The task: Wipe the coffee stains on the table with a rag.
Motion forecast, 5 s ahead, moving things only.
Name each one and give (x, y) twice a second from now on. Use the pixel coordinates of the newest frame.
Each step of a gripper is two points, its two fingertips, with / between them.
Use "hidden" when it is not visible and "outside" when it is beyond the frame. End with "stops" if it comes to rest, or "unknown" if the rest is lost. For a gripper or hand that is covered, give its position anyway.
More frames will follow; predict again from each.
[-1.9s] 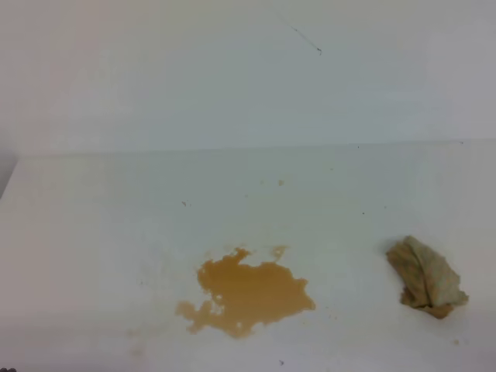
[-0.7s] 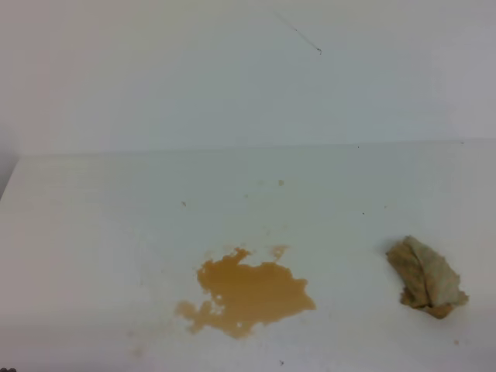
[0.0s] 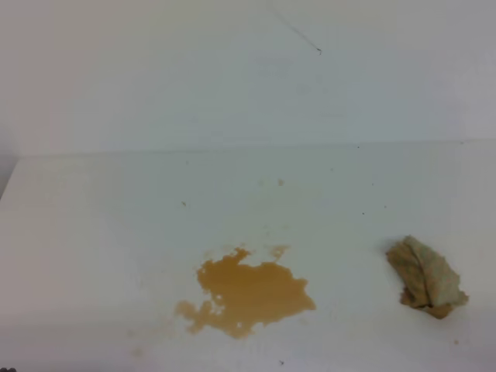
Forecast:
stained green rag: (427, 277) (427, 277) (427, 277) (427, 277) (427, 277) (427, 277) (427, 277) (427, 278) (425, 278) (417, 274) (367, 253)
robot's right gripper: outside outside outside outside outside outside (449, 234)/outside (410, 244)/(464, 230) (413, 270)/(456, 256) (426, 270)/(431, 268) (376, 242)/(376, 242)

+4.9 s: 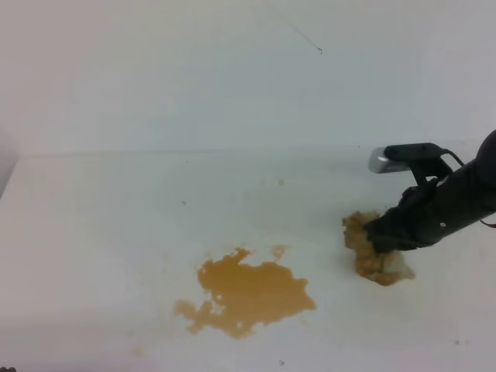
stained green rag: (375, 249) (333, 272) (290, 279) (247, 273) (242, 283) (247, 298) (261, 289) (276, 254) (269, 251) (253, 261) (225, 285)
robot's right gripper: (388, 246)/(388, 246) (335, 264)/(335, 264) (294, 277)/(294, 277) (256, 263)/(256, 263) (224, 312)/(224, 312) (251, 304)/(252, 303) (276, 283)/(276, 283) (283, 243)/(284, 242) (291, 243)/(292, 243) (260, 254)/(262, 253) (225, 288)/(227, 287)

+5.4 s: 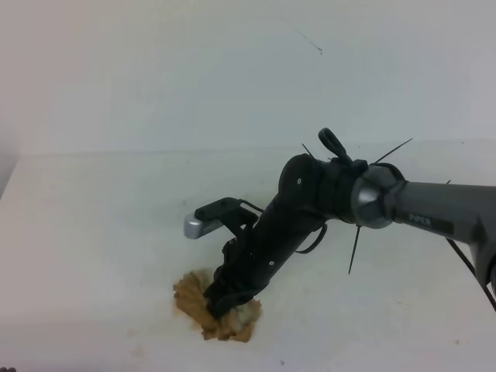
stained green rag: (216, 308) (216, 304) (222, 262) (273, 236) (311, 220) (313, 235) (314, 243) stops
robot's right gripper: (215, 311)/(217, 310) (202, 323)/(204, 321) (225, 247)/(227, 246) (306, 177)/(308, 176) (314, 205)/(316, 204) (303, 221)/(330, 207) (309, 161)/(339, 145) (383, 142)/(385, 141) (451, 230)/(452, 229) (481, 280)/(482, 280) outside

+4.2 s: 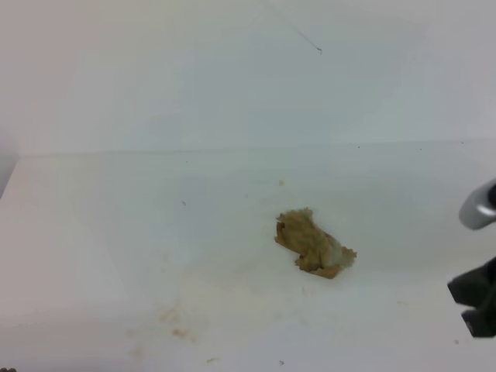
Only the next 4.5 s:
robot's right gripper: (463, 268)/(464, 267) outside outside outside outside outside outside stops

